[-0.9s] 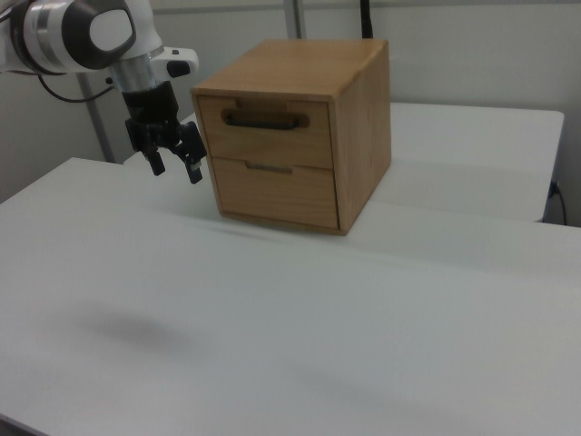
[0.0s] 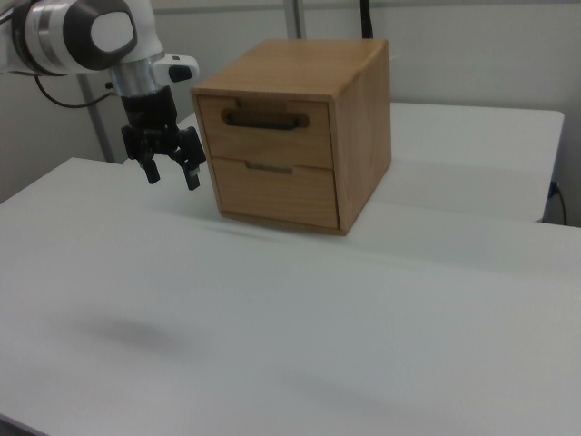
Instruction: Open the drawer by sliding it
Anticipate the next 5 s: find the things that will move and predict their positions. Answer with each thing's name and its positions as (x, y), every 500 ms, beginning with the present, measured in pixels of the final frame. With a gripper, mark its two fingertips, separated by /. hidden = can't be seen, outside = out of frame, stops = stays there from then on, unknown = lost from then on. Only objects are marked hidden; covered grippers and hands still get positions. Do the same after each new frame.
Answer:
wooden drawer with black handle: (267, 132) (267, 132) (267, 132) (267, 132) (267, 132) (267, 132) (267, 132) (267, 132) (257, 144) (244, 159) (234, 167)
gripper: (194, 187)/(157, 182) (196, 186)/(160, 180) (217, 172)/(181, 167) (238, 166)/(204, 158) (252, 139)/(230, 116) (255, 140)/(256, 105) (259, 136)/(262, 111) (261, 132)/(262, 125) (252, 140)/(253, 133) (215, 174)/(215, 167) (193, 195)/(193, 185)

